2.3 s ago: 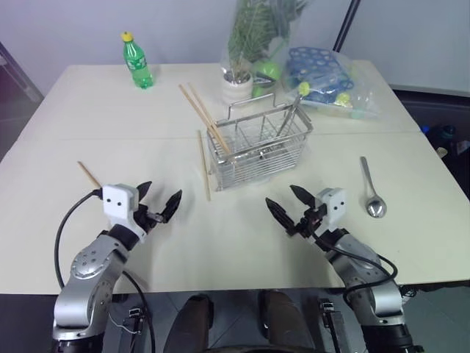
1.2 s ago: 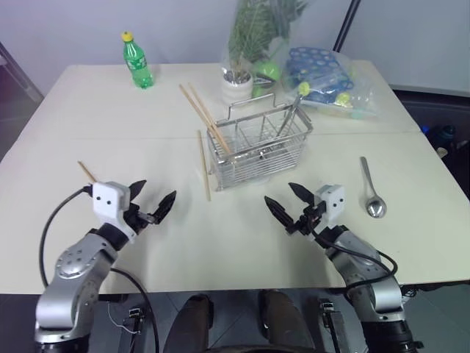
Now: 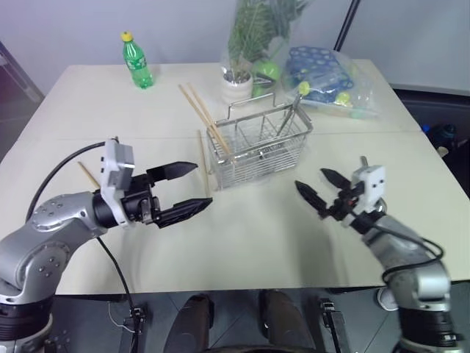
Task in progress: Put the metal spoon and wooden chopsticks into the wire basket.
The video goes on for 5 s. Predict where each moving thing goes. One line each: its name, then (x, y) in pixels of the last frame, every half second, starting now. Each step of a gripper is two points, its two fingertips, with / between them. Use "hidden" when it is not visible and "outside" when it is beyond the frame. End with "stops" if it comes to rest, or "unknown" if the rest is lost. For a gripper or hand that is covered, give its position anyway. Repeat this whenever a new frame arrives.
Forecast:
metal spoon: (372, 189) (372, 189) (372, 189) (372, 189) (372, 189) (375, 188) (374, 165) (359, 80) (316, 44) (281, 59) (277, 76)
left gripper: (198, 165)/(213, 199) (200, 175)/(215, 208) (196, 177)/(214, 209) (193, 177)/(209, 212) (199, 171)/(212, 207) (202, 166)/(215, 202) (202, 160)/(215, 196) (192, 145)/(208, 178) (180, 134)/(202, 163) (175, 130)/(199, 156) (166, 127)/(192, 149)
right gripper: (295, 181)/(320, 169) (339, 180)/(365, 169) (351, 173)/(378, 166) (351, 170)/(378, 166) (353, 174)/(378, 171) (360, 177)/(374, 174) (365, 156)/(371, 153) (354, 64)/(360, 61) (313, 31)/(320, 29) (278, 55)/(285, 54) (276, 67)/(285, 62)

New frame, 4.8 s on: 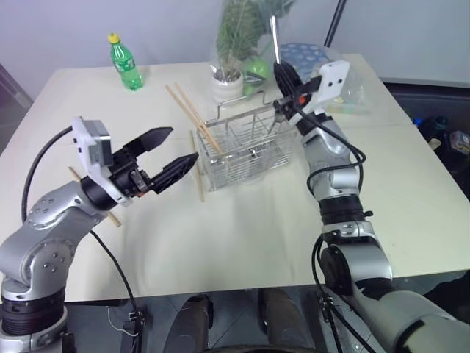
metal spoon: (279, 67) (275, 93) (272, 121) (272, 126) (276, 126) stops
left gripper: (173, 129)/(198, 153) (145, 123)/(174, 140) (111, 116)/(143, 124) (111, 132)/(144, 135) (122, 141)/(156, 143) (141, 143)/(175, 144) (162, 142)/(192, 142) (175, 147)/(201, 147) (186, 152)/(207, 152) (186, 154)/(206, 154) (183, 154)/(201, 153)
right gripper: (275, 63)/(281, 61) (283, 70)/(302, 58) (296, 75)/(330, 51) (291, 121)/(320, 90) (283, 165)/(304, 129) (274, 192)/(289, 153) (271, 190)/(286, 151) (275, 190)/(290, 150) (282, 188)/(298, 149) (283, 185)/(299, 146) (283, 181)/(300, 143)

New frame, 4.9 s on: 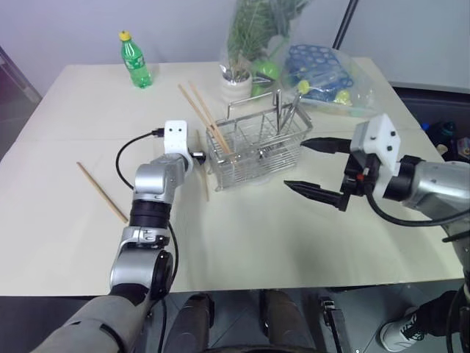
wooden chopstick: (203, 165) (194, 166) (195, 166) (186, 168) (185, 144) (184, 113) (174, 66) (167, 36) (176, 6) (213, 32) (236, 63)
left gripper: (184, 154)/(203, 153) (181, 155)/(196, 155) (181, 155)/(197, 155) (183, 160)/(188, 160) (182, 135)/(187, 135) (182, 104)/(187, 105) (171, 58)/(177, 59) (161, 10)/(166, 10) (169, 0)/(174, 0) (212, 11)/(218, 12) (235, 50)/(242, 51)
right gripper: (283, 182)/(300, 143) (283, 180)/(300, 142) (286, 178)/(302, 139) (287, 176)/(303, 137) (286, 174)/(302, 135) (284, 172)/(301, 133) (282, 168)/(300, 131) (281, 166)/(299, 128) (278, 159)/(298, 124) (280, 156)/(301, 123) (282, 155)/(304, 123)

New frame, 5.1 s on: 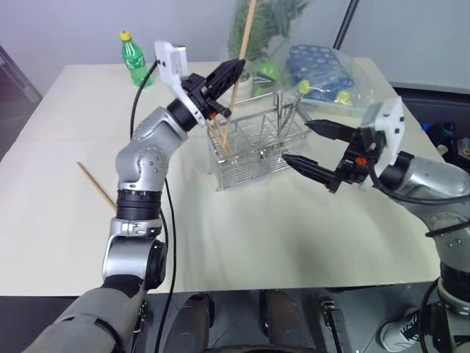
wooden chopstick: (239, 69) (243, 71) (228, 112) (237, 115) (242, 116) stops
wooden chopstick: (103, 192) (103, 192) (103, 192) (103, 192) (103, 192) (103, 192) hidden hidden (95, 160) (81, 27) (151, 8)
left gripper: (239, 59)/(245, 60) (241, 69)/(248, 71) (227, 70)/(256, 76) (174, 97)/(202, 98) (109, 144)/(142, 140) (88, 171)/(118, 163) (92, 183)/(115, 174) (99, 192)/(106, 188) (91, 155)/(96, 153) (72, 9)/(79, 8) (145, 0)/(151, 0)
right gripper: (282, 155)/(304, 124) (282, 154)/(305, 122) (281, 152)/(305, 119) (277, 162)/(295, 125) (272, 175)/(283, 132) (273, 179)/(281, 135) (274, 175)/(283, 132) (276, 171)/(286, 129) (278, 170)/(289, 130) (286, 169)/(301, 134) (299, 165)/(318, 133)

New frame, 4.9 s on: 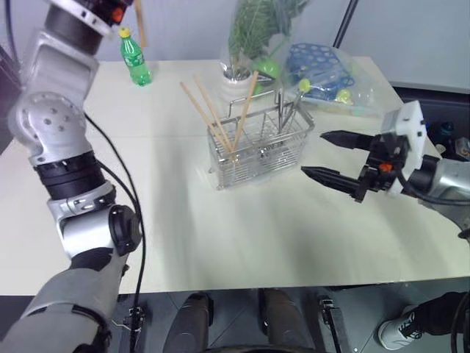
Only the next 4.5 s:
wooden chopstick: (245, 117) (245, 117) (245, 117) (264, 129) (260, 129) stops
wooden chopstick: (135, 4) (214, 24) (232, 56) (236, 60) (256, 44) (252, 59) (250, 68) (250, 74) (246, 112) (243, 113)
left gripper: (127, 0)/(133, 0) (214, 0)/(221, 0) (234, 43)/(240, 44) (237, 50)/(244, 51) (262, 24)/(269, 26) (253, 46)/(259, 48) (249, 61)/(256, 62) (249, 69)/(256, 71) (242, 71)/(268, 82) (179, 9)/(214, 19)
right gripper: (300, 168)/(319, 135) (292, 157)/(313, 125) (295, 149)/(317, 121) (294, 146)/(319, 118) (294, 145)/(319, 117) (289, 146)/(314, 118) (289, 145)/(313, 117) (289, 144)/(314, 117) (289, 143)/(314, 115) (296, 145)/(318, 116)

